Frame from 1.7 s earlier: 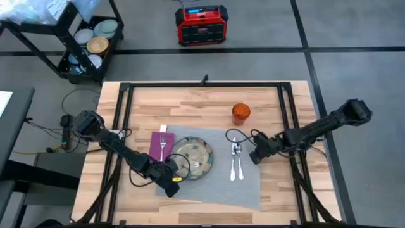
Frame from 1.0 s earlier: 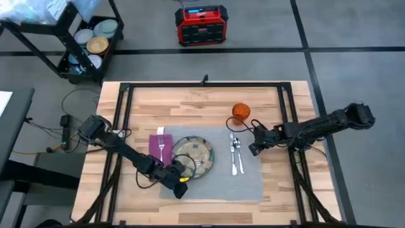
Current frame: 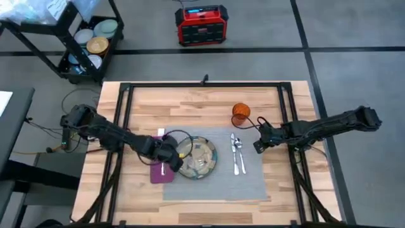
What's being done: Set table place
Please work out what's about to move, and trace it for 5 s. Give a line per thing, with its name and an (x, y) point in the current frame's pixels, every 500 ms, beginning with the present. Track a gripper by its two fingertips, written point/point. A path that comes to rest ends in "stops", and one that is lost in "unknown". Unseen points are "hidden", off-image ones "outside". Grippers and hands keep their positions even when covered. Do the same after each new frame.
gray woven placemat: (214, 162) (217, 163) (219, 164) stops
patterned ceramic plate: (196, 158) (200, 157) (201, 157) (201, 157) (201, 157) (218, 155) stops
purple folded napkin: (162, 159) (165, 161) (166, 162) (166, 162) (166, 162) (168, 162) (168, 162) (169, 162) (170, 162) stops
silver fork: (163, 156) (166, 159) (168, 160) (168, 160) (168, 160) (169, 160) (169, 160) (169, 160) (170, 159) stops
left gripper: (171, 168)/(173, 166) (175, 166)/(177, 164) (177, 166)/(179, 164) (177, 167)/(179, 165) (180, 168)/(182, 167) (182, 168)/(185, 167) (173, 167)/(175, 165) (165, 165)/(168, 164) (167, 166)/(169, 164) (168, 167)/(171, 165) (172, 166)/(175, 164)

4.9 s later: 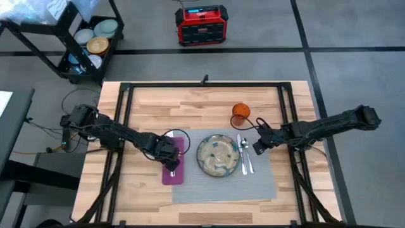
left gripper: (171, 167)/(174, 165) (175, 163)/(178, 161) (181, 160)/(183, 158) (186, 159)/(188, 158) (185, 160)/(188, 158) (185, 160)/(188, 158) (185, 160)/(188, 158) (185, 160)/(188, 158) (185, 160)/(188, 158) (187, 156)/(189, 155) (190, 151)/(191, 149)
right gripper: (259, 151)/(258, 149) (259, 153)/(257, 151) (256, 154)/(254, 152) (250, 153)/(247, 151) (249, 150)/(246, 149) (249, 149)/(247, 148) (249, 149)/(247, 148) (249, 149)/(247, 148) (250, 149)/(246, 147) (254, 142)/(251, 141) (260, 133)/(259, 131)

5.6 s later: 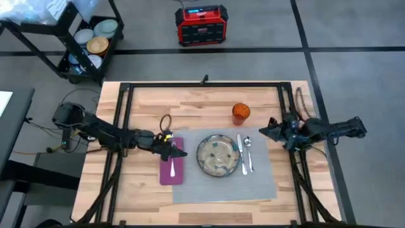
left gripper: (187, 155)/(187, 153) (175, 161)/(176, 159) (169, 160)/(170, 158) (168, 161)/(169, 159) (168, 162)/(168, 160) (167, 163)/(168, 161) (168, 166)/(169, 164) (163, 163)/(164, 161) (157, 152)/(158, 150) (155, 145)/(155, 143) (156, 145)/(156, 143)
right gripper: (259, 132)/(259, 130) (258, 141)/(258, 139) (266, 139)/(266, 137) (271, 146)/(270, 144) (268, 147)/(268, 145) (265, 147)/(265, 145) (260, 148)/(260, 146) stops

